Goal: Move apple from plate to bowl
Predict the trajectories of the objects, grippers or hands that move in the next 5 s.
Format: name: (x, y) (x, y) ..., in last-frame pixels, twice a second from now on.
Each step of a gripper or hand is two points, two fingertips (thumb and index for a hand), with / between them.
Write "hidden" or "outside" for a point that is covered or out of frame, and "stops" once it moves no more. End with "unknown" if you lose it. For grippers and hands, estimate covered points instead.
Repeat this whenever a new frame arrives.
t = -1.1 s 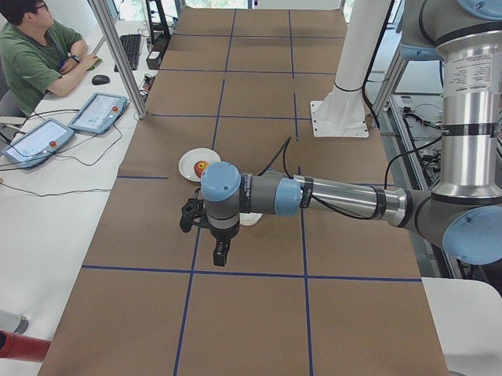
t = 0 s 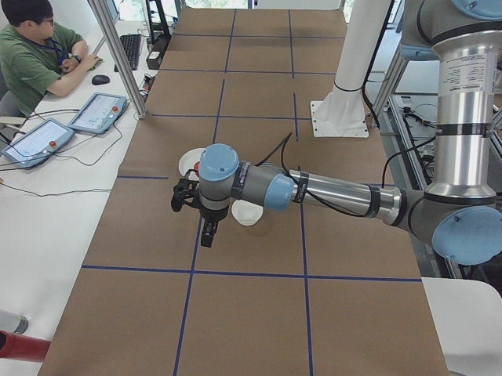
red and yellow apple: (202, 169) hidden hidden (202, 169) (202, 169) (202, 169) (202, 169) (202, 169) (202, 169) (200, 163) (199, 157)
black robot gripper: (206, 247)/(209, 239) (192, 211)/(196, 202) (194, 187)/(197, 179) (197, 172)/(199, 163) (201, 174)/(202, 165) (203, 176)/(204, 166) (199, 176)/(202, 167) (198, 176)/(202, 167) (198, 176)/(202, 167) (195, 170)/(199, 161) (193, 163)/(197, 154)
human hand on the left: (62, 67)/(60, 73) (61, 66)/(60, 73) (62, 66)/(60, 73) (63, 66)/(60, 73) (63, 66)/(60, 73) (63, 66)/(60, 73) (63, 66)/(60, 73) (67, 59)/(67, 60) (72, 50)/(75, 44) (55, 47)/(54, 41) (37, 44)/(32, 38)
human hand on the right: (94, 57)/(101, 60) (93, 57)/(100, 60) (89, 54)/(96, 57) (86, 52)/(93, 54) (85, 51)/(91, 53) (84, 51)/(90, 52) (83, 50)/(90, 51) (81, 48)/(87, 49) (78, 46)/(85, 46) (72, 55)/(77, 58) (66, 65)/(70, 71)

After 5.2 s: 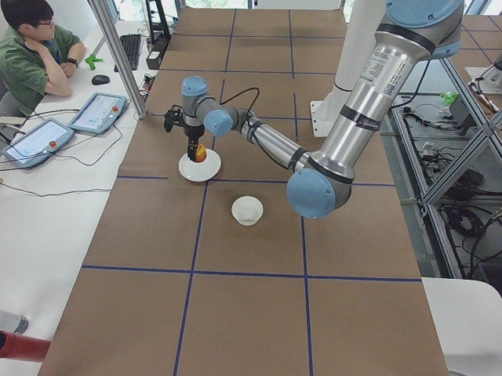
red and yellow apple: (198, 154) (212, 174) (226, 194) (237, 207) (242, 207) (245, 210) (246, 211) (246, 211) hidden hidden hidden
black robot gripper: (192, 160)/(196, 151) (208, 181)/(211, 172) (223, 202)/(226, 193) (236, 217)/(238, 206) (241, 216)/(243, 206) (246, 217)/(247, 207) (243, 220)/(244, 209) (236, 221)/(239, 210) (235, 240)/(239, 229) (236, 263)/(240, 254) (237, 279)/(241, 271)

